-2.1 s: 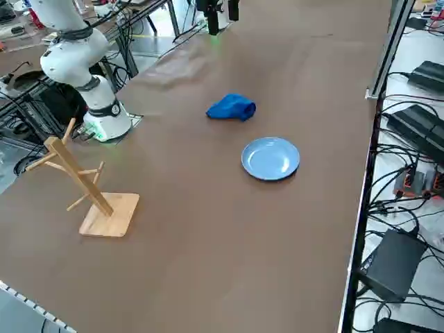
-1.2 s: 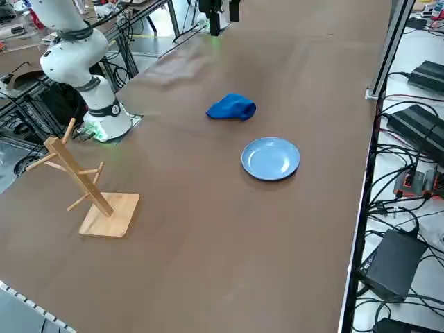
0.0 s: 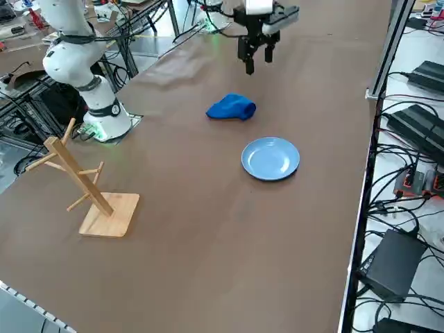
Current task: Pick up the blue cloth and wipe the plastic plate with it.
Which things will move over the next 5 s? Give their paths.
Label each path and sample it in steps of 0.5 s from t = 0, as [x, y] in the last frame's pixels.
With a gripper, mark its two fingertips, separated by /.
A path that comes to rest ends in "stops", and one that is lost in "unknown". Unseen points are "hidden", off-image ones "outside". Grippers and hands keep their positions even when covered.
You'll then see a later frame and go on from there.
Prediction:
gripper: [250, 74]/[269, 63] [251, 90]/[267, 79] [243, 100]/[258, 90] [238, 97]/[252, 87] [235, 103]/[249, 92] [235, 103]/[248, 92] [235, 107]/[248, 96] [236, 111]/[250, 100] [236, 113]/[250, 102] [235, 115]/[248, 104] [240, 113]/[245, 109]

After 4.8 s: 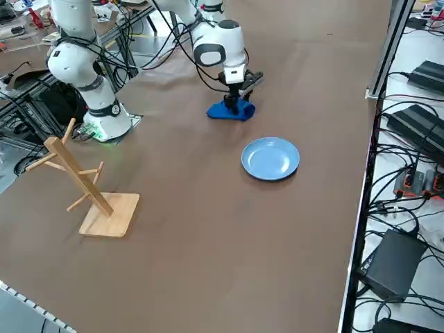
blue cloth: [232, 110] [233, 110] [238, 109] [247, 106] [252, 113] [256, 124] [260, 135] [264, 142] [268, 149] [269, 153] [268, 154]
gripper: [237, 115]/[247, 107] [242, 112]/[245, 110] [245, 112]/[246, 111] [252, 103]/[253, 101] [264, 88]/[265, 87] [270, 95]/[271, 94] [267, 131]/[268, 130] [274, 142]/[275, 140] [275, 145]/[276, 144] [274, 152]/[275, 150] [272, 155]/[273, 153]

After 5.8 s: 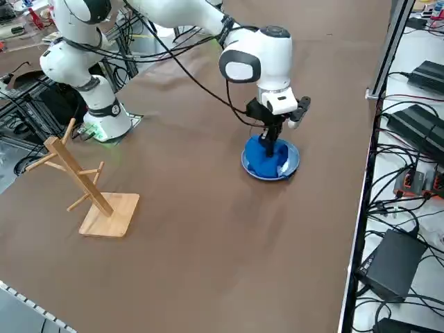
blue cloth: [266, 157] [264, 158] [262, 160] [259, 161] [267, 160] [275, 159] [282, 158] [280, 162] [275, 158] [270, 152] [275, 153]
gripper: [270, 155]/[271, 153] [265, 159]/[266, 157] [262, 165]/[263, 163] [262, 165]/[263, 163] [269, 153]/[270, 152] [281, 154]/[282, 152] [287, 165]/[288, 163] [284, 171]/[285, 169] [278, 169]/[278, 167] [268, 157]/[269, 156] [282, 154]/[283, 153]

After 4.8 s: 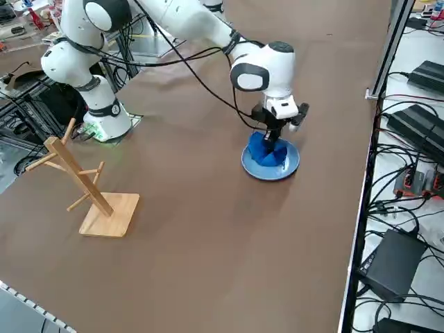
blue cloth: [267, 149] [283, 157] [280, 157] [272, 154] [264, 151] [266, 155] [272, 160] [278, 166] [270, 160] [276, 157] [287, 155]
gripper: [272, 154]/[272, 152] [293, 162]/[293, 160] [288, 171]/[289, 169] [273, 172]/[273, 170] [264, 157]/[265, 156] [276, 155]/[277, 154] [293, 160]/[293, 159] [282, 174]/[282, 172] [273, 166]/[274, 164] [278, 155]/[279, 153] [293, 160]/[293, 159]

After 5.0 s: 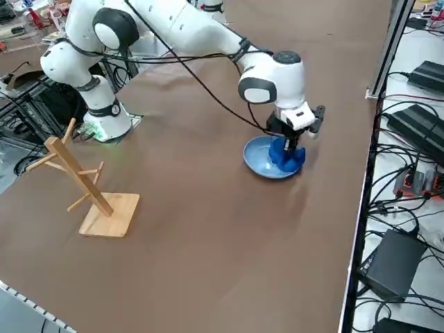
blue cloth: [287, 155] [281, 154] [275, 153] [270, 153] [271, 141] [271, 130] [272, 119] [270, 104] [267, 87] [258, 73] [245, 82]
gripper: [293, 160]/[293, 159] [291, 165]/[291, 164] [277, 162]/[278, 161] [276, 153]/[277, 152] [276, 149]/[277, 148] [277, 136]/[278, 134] [279, 115]/[280, 114] [276, 97]/[277, 96] [276, 84]/[277, 83] [261, 63]/[262, 62] [245, 71]/[246, 70]

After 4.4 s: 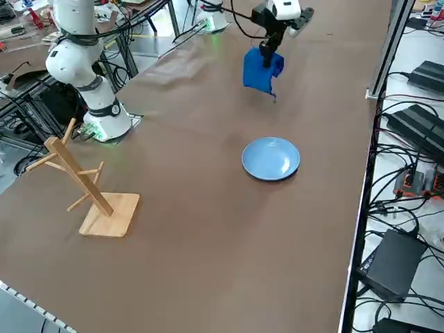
blue cloth: [262, 71] [248, 79] [236, 88] [231, 95] [225, 102] [225, 105] [228, 107] stops
gripper: [267, 66]/[268, 65] [246, 67]/[247, 66] [242, 86]/[243, 85] [233, 96]/[234, 95] [226, 102]/[227, 101] [227, 107]/[228, 106] [231, 106]/[239, 97] [248, 105]/[259, 93] [262, 120]/[273, 105] [260, 112]/[268, 97] [247, 72]/[259, 58]

